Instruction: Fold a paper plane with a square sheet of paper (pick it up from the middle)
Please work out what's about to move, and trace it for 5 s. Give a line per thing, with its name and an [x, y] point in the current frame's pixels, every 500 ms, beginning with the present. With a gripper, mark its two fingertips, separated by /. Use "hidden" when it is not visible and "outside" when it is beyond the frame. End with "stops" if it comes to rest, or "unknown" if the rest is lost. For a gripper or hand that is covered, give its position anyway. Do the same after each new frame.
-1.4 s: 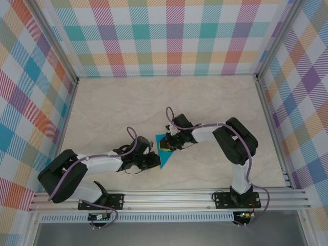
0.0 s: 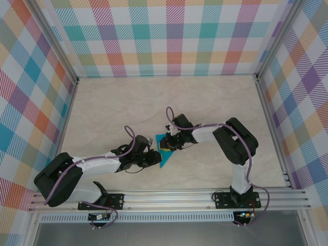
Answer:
robot's left gripper: [159, 161]/[161, 159] [160, 163]/[162, 162] [162, 164]/[162, 164] [160, 165]/[161, 165] [162, 167]/[162, 167] [158, 165]/[160, 165] [164, 160]/[164, 160] [163, 165]/[163, 164] [162, 170]/[163, 170] [158, 168]/[159, 167] [157, 162]/[158, 162]

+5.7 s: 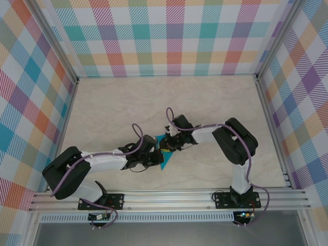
robot's right gripper: [159, 149]/[161, 150] [159, 149]/[161, 150] [163, 144]/[165, 145] [161, 147]/[163, 147] [163, 148]/[165, 149] [165, 144]/[167, 145] [168, 138]/[170, 139] [164, 138]/[166, 139] [164, 136]/[166, 136] [167, 131]/[169, 132] [172, 125]/[174, 126]

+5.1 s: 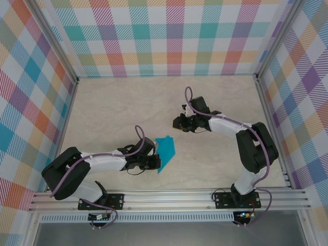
robot's left gripper: [159, 165]/[159, 165] [158, 167]/[158, 167] [155, 165]/[157, 165] [162, 159]/[163, 158] [158, 166]/[160, 165] [158, 163]/[160, 162] [159, 172]/[161, 172] [153, 179]/[155, 178] [149, 161]/[153, 160] [156, 155]/[159, 155] [157, 157]/[159, 157]
robot's right gripper: [172, 127]/[174, 127] [161, 147]/[162, 147] [162, 149]/[163, 149] [162, 149]/[163, 149] [162, 149]/[163, 149] [162, 149]/[163, 149] [162, 149]/[163, 149] [162, 149]/[163, 149] [165, 145]/[169, 146] [172, 151]/[178, 154] [170, 152]/[175, 154]

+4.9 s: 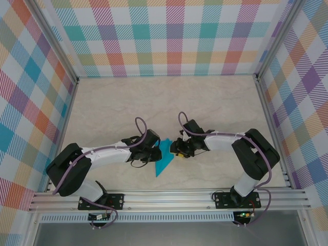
folded blue paper: [163, 155] [163, 155] [163, 155] [163, 154] [163, 153] [163, 153] [165, 150] [185, 147] [185, 148] [168, 152] [168, 152]
robot's left gripper: [157, 156]/[159, 156] [157, 158]/[159, 157] [155, 158]/[157, 157] [156, 157]/[158, 157] [155, 156]/[157, 156] [154, 157]/[156, 156] [154, 157]/[156, 156] [145, 151]/[150, 150] [137, 153]/[142, 151] [136, 154]/[143, 152] [144, 157]/[151, 155]
robot's right gripper: [170, 152]/[176, 155] [168, 152]/[173, 154] [168, 152]/[173, 155] [166, 154]/[171, 157] [163, 153]/[169, 156] [160, 153]/[165, 156] [161, 155]/[162, 155] [183, 141]/[185, 141] [180, 150]/[182, 149] [158, 151]/[171, 149] [172, 155]/[173, 155]

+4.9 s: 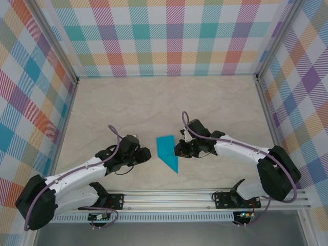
robot's left gripper: [142, 156]/[149, 154] [148, 157]/[155, 155] [151, 157]/[159, 154] [156, 156]/[164, 153] [162, 155]/[168, 152] [165, 153]/[168, 152] [165, 150]/[165, 150] stops
robot's right gripper: [174, 154]/[176, 154] [170, 157]/[171, 157] [175, 159]/[175, 159] [175, 159]/[176, 159] [175, 159]/[176, 159] [175, 158]/[176, 159] [178, 153]/[180, 154] [173, 162]/[178, 159] [169, 167]/[174, 162] [168, 164]/[173, 159] [171, 161]/[173, 159]

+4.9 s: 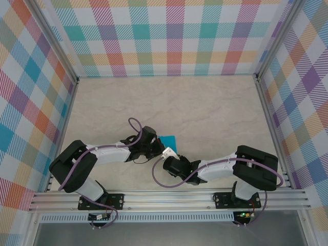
robot's left gripper: [165, 150]/[165, 150] [160, 151]/[166, 148] [149, 147]/[157, 141] [149, 148]/[156, 144] [150, 151]/[157, 146] [155, 152]/[166, 144] [158, 154]/[167, 148] [161, 153]/[165, 150] [163, 152]/[163, 152] [162, 153]/[162, 152] [152, 150]/[160, 145]

